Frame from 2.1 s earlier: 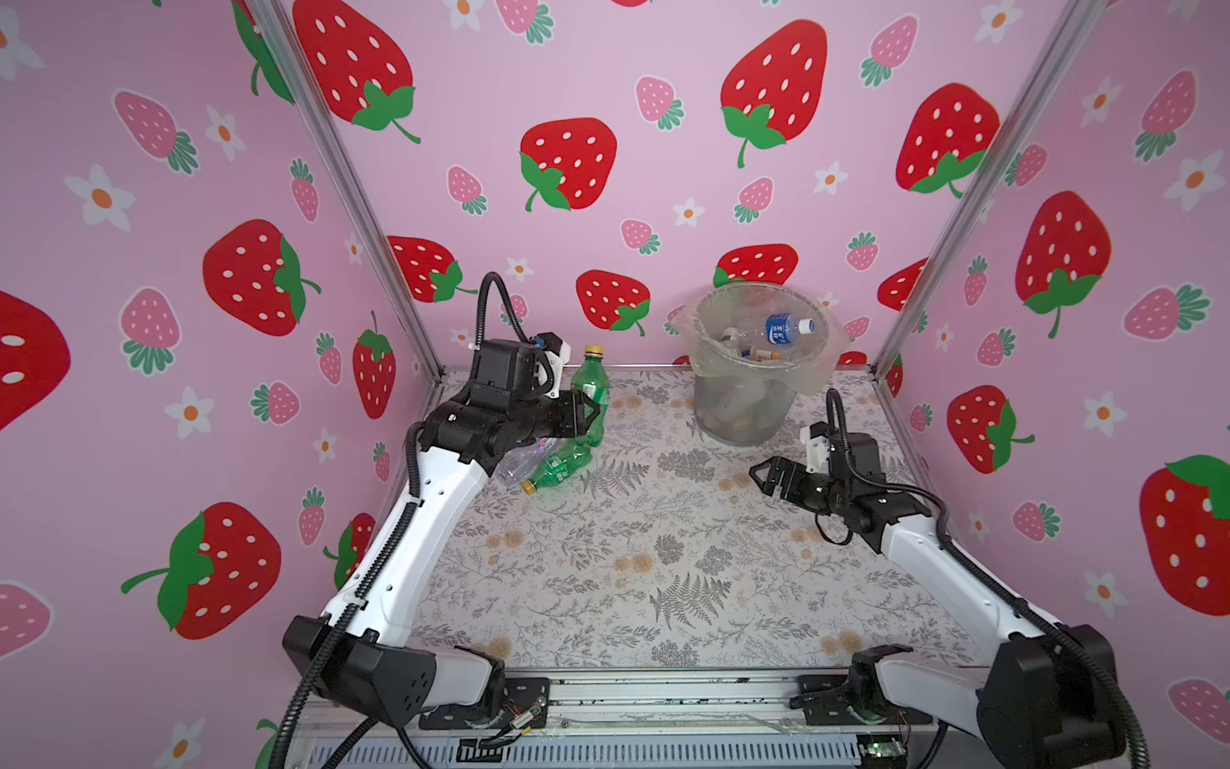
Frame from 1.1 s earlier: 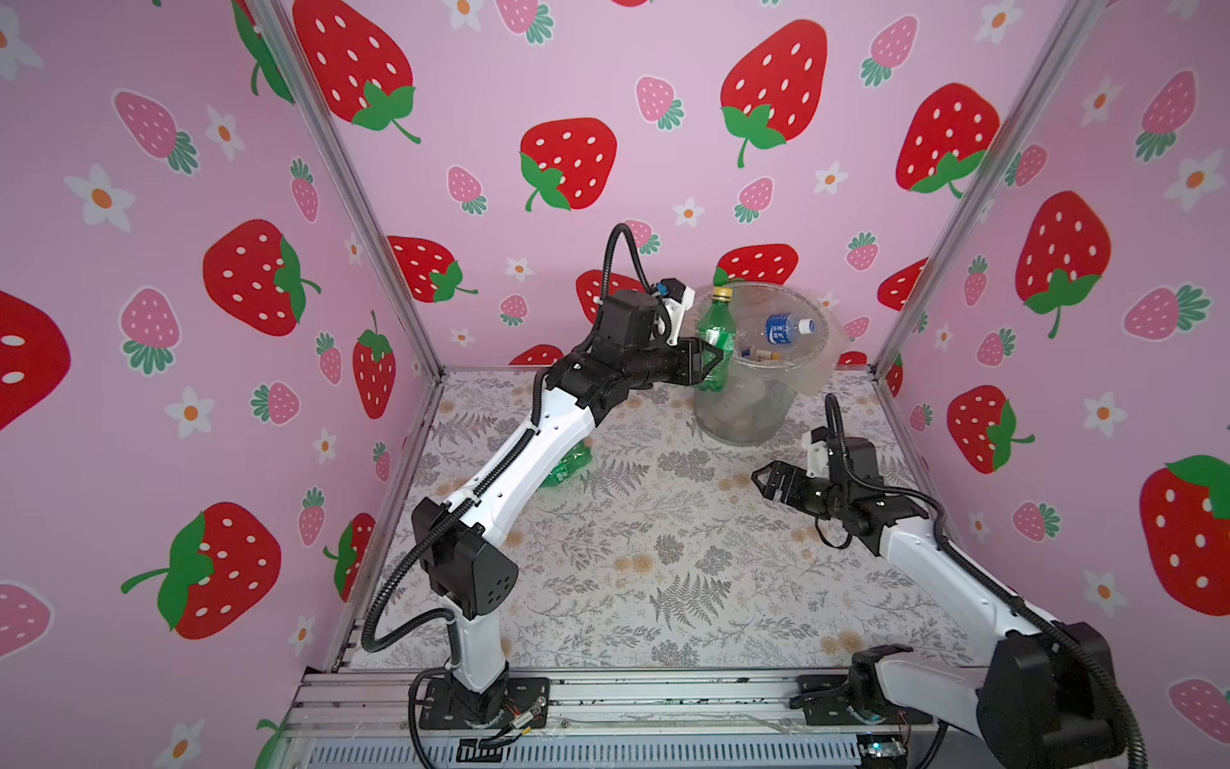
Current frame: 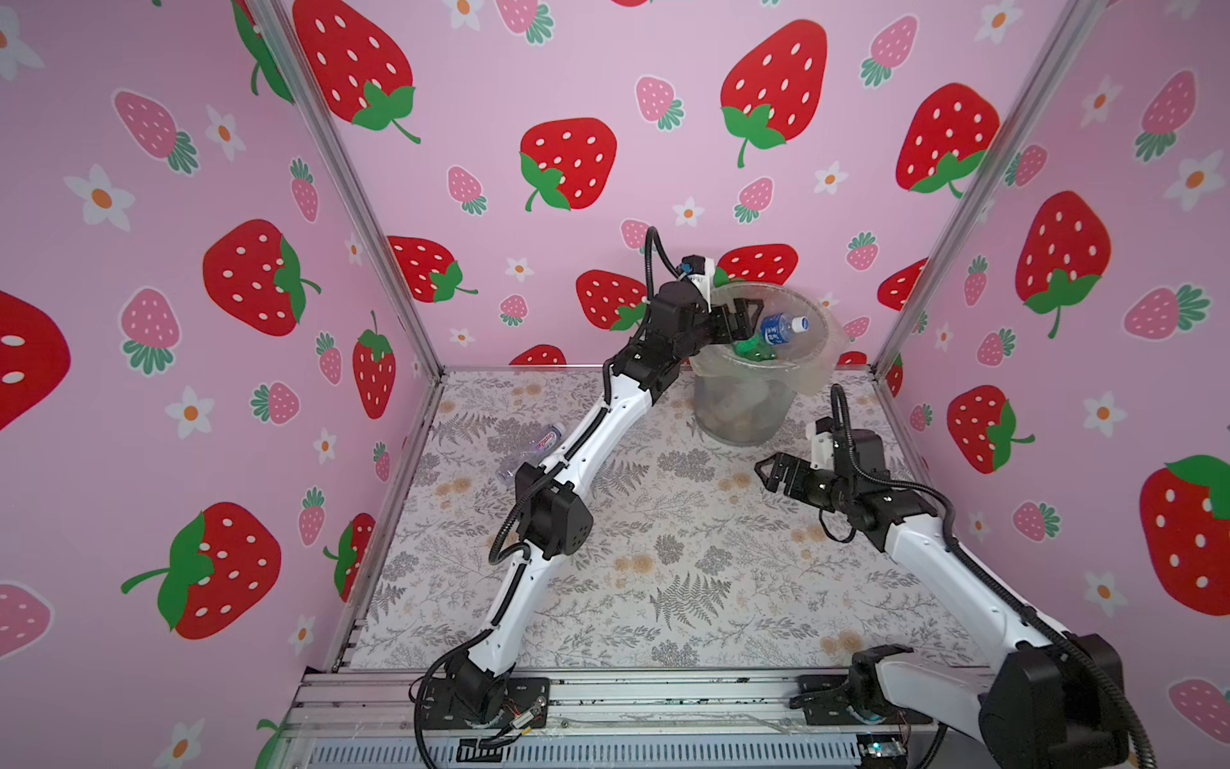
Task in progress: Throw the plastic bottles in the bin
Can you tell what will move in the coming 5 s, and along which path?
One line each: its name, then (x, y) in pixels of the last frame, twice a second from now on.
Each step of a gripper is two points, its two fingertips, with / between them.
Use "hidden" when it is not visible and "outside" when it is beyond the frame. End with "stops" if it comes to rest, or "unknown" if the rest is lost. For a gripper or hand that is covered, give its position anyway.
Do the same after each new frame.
green plastic bottle: hidden hidden (559, 465) (559, 465) (559, 465) (559, 465) (559, 465) (558, 466) (560, 469) (569, 475) (586, 481)
robot's left gripper: (718, 303)/(756, 301) (680, 259)/(728, 258) (561, 349)/(605, 334) (497, 418)/(535, 393) (472, 471)/(506, 438) (464, 504)/(498, 469) stops
robot's right gripper: (757, 463)/(792, 478) (760, 462)/(795, 479) (715, 458)/(753, 473) (661, 456)/(701, 472) (603, 449)/(643, 467) (574, 453)/(607, 475) (561, 449)/(587, 474) (557, 450)/(581, 476) (559, 447)/(580, 472) (569, 449)/(582, 466) (589, 456)/(603, 471)

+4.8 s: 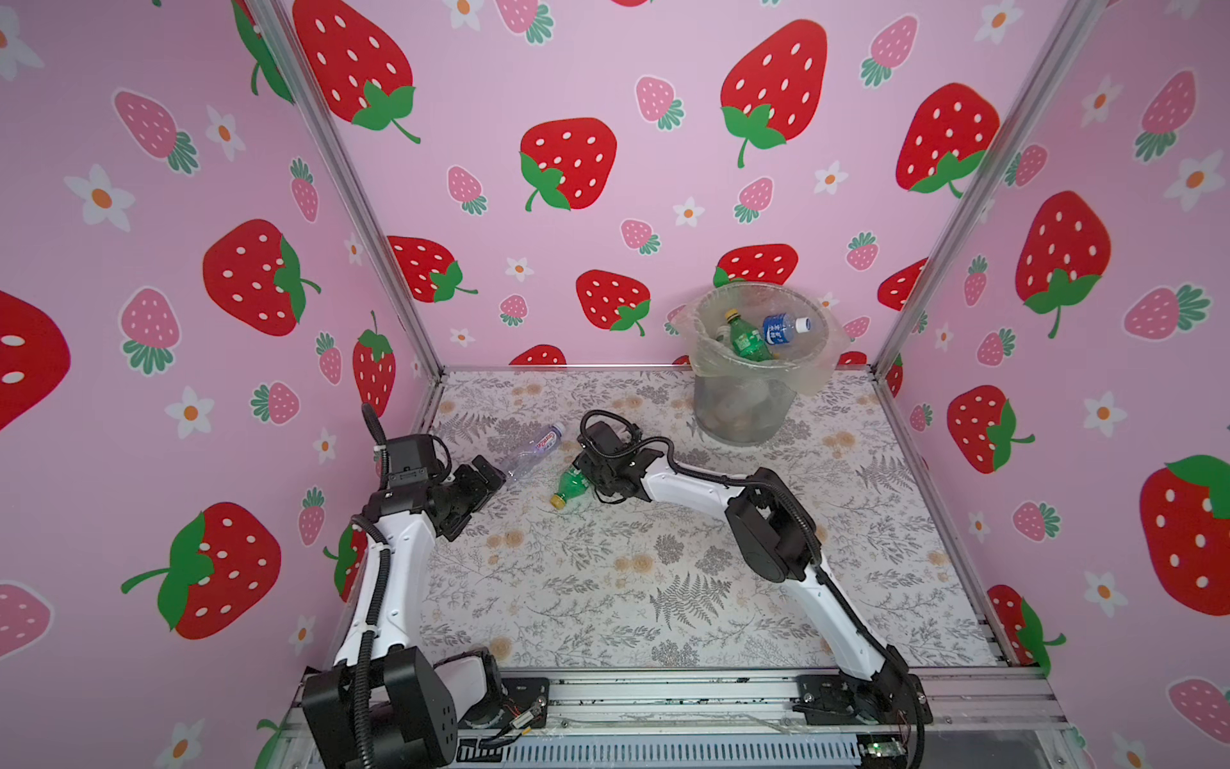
green plastic bottle: (578, 479) (600, 486) (615, 473) (669, 421) (784, 381) (809, 388) (779, 366) (755, 329) (767, 344) stops
robot's left gripper: (469, 509)/(500, 473) (473, 503)/(502, 469) (474, 502)/(503, 468) (474, 501)/(503, 468) (474, 500)/(502, 467) (474, 499)/(502, 466) (474, 499)/(502, 465) (472, 499)/(501, 466) (471, 500)/(500, 467) (466, 500)/(497, 468) (458, 483)/(493, 455)
robot's right gripper: (580, 452)/(594, 469) (599, 459)/(615, 472) (608, 444)/(628, 454) (661, 396)/(682, 405) (780, 352)/(803, 366) (805, 360)/(830, 374) (781, 348)/(804, 362) (772, 242)/(806, 278) (796, 274)/(834, 310) (755, 350)/(795, 370) (753, 393)/(792, 404)

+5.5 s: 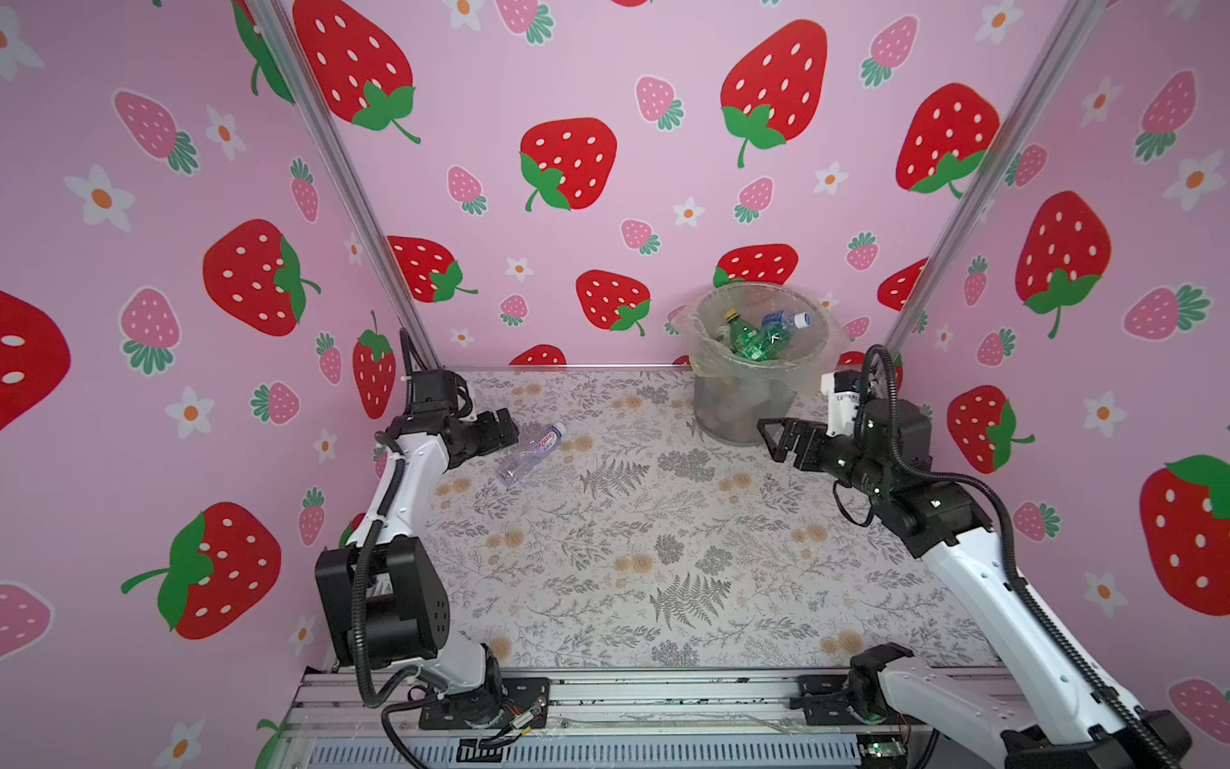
clear bottle with purple label: (530, 454) (530, 454) (530, 454) (530, 454) (534, 447) (538, 438) (567, 410) (633, 352) (692, 330) (716, 344) (728, 333)
robot's left gripper: (472, 445)/(513, 428) (490, 449)/(531, 443) (500, 465)/(542, 467) (502, 466)/(541, 467) (516, 473)/(545, 473) (531, 470)/(553, 467) (555, 441)/(574, 435) (633, 386)/(651, 384) (704, 357)/(720, 354) (712, 374)/(730, 370) (715, 329)/(744, 314)
robot's right gripper: (757, 423)/(796, 428) (759, 446)/(798, 449) (749, 460)/(786, 462) (744, 461)/(780, 463) (743, 462)/(778, 464) (746, 461)/(782, 464) (751, 466)/(790, 473) (759, 475)/(801, 484) (758, 475)/(799, 486) (756, 476)/(798, 487) (758, 465)/(800, 476)

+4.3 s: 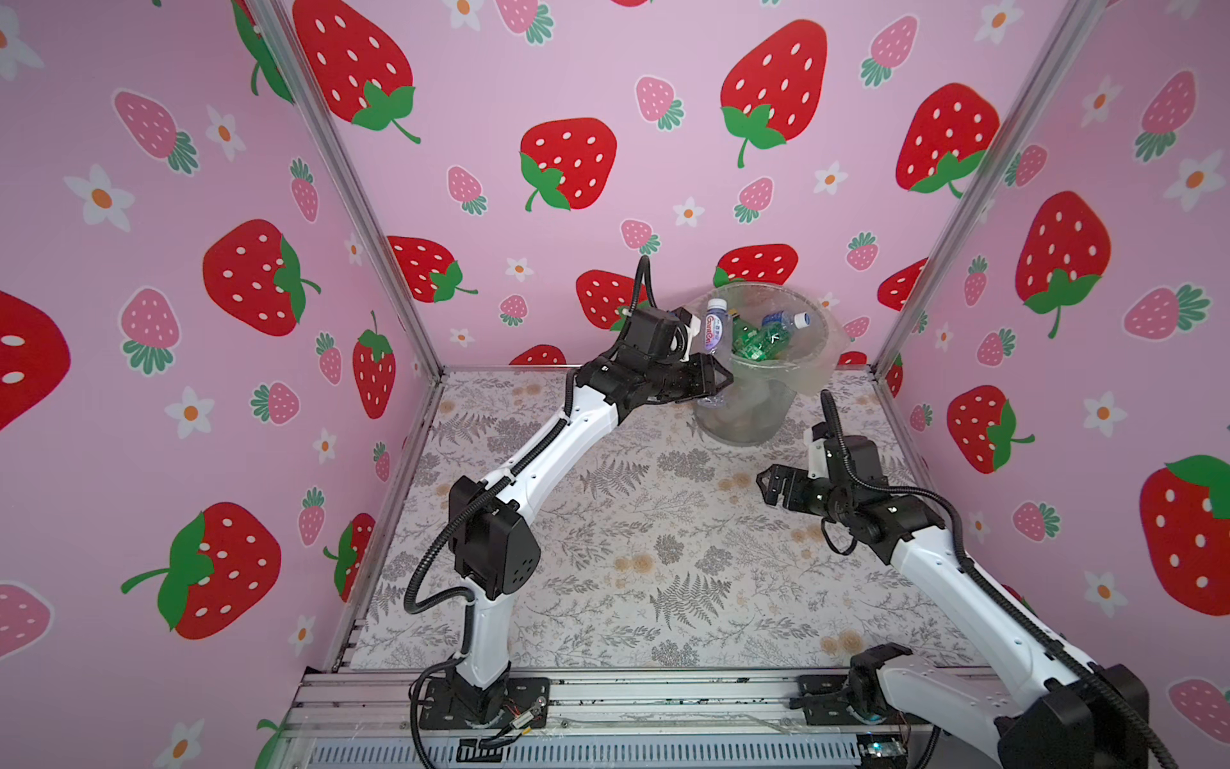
clear bottle with purple label: (711, 348) (723, 337) (737, 332) (748, 334) stops
robot's left gripper: (711, 379)/(729, 375) (729, 331)/(746, 324) (712, 322)/(742, 306) (695, 299)/(731, 290) (601, 379)/(645, 372) (512, 436)/(559, 424) (481, 470)/(527, 459) (474, 487)/(518, 478) (488, 473)/(531, 469) stops
robot's right gripper: (758, 475)/(799, 486) (757, 469)/(799, 480) (760, 463)/(803, 475) (758, 459)/(799, 471) (775, 446)/(820, 458) (796, 444)/(844, 458) (807, 447)/(855, 463) (825, 461)/(874, 480) (859, 467)/(908, 493) (827, 467)/(878, 479) (815, 461)/(865, 467)

